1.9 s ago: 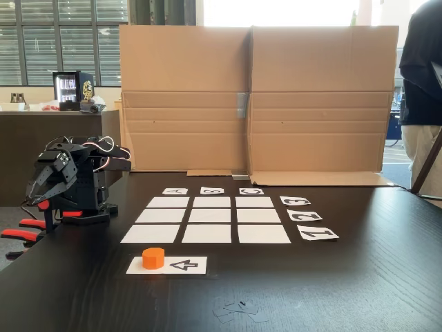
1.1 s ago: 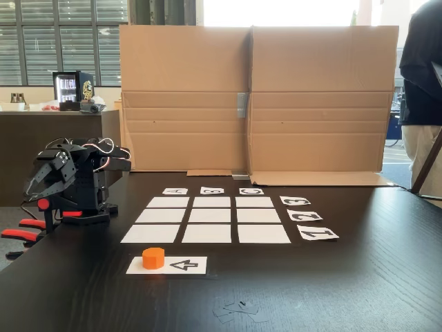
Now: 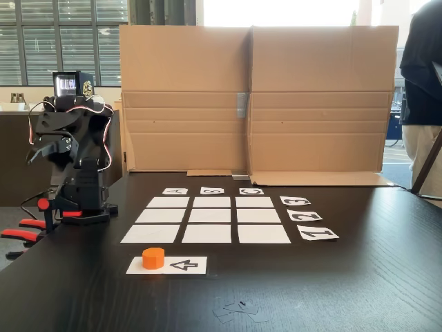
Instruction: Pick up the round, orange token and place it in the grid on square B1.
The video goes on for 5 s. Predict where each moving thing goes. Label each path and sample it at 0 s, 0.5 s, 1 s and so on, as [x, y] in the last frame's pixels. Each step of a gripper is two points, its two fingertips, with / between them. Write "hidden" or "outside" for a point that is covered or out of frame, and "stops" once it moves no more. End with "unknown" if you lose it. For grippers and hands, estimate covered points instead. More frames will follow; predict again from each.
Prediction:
round orange token: [153, 258] [153, 258] [153, 258] [153, 258] [153, 258] [153, 258] [153, 258] [154, 259] [147, 256] [121, 212] [143, 171]
black robot gripper: [50, 173]/[28, 163] [64, 185]/[57, 174] [84, 207]/[95, 187] [98, 223]/[115, 210] [114, 237]/[142, 230] [134, 246]/[172, 240] [145, 251]/[187, 247] [148, 252]/[170, 258] [142, 249]/[157, 257] [119, 208]/[131, 209] [137, 174]/[152, 166]

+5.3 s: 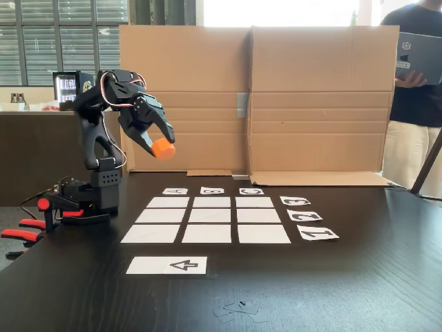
round orange token: [164, 149] [190, 155] [197, 181] [206, 201] [207, 217] [204, 223] [202, 228] stops
black robot gripper: [155, 156]/[173, 142] [182, 163]/[199, 148] [189, 184]/[207, 176] [197, 202]/[216, 199] [198, 216]/[218, 215] [195, 222]/[214, 221] [192, 225]/[226, 215] [186, 220]/[233, 177] [144, 190]/[169, 124] [59, 144]/[52, 74] [49, 170]/[44, 128]

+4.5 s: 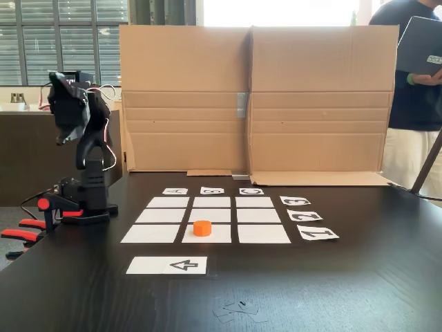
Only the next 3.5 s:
black robot gripper: [59, 144]/[52, 74] [49, 170]/[44, 128] [38, 196]/[35, 182] [34, 207]/[31, 203] stops

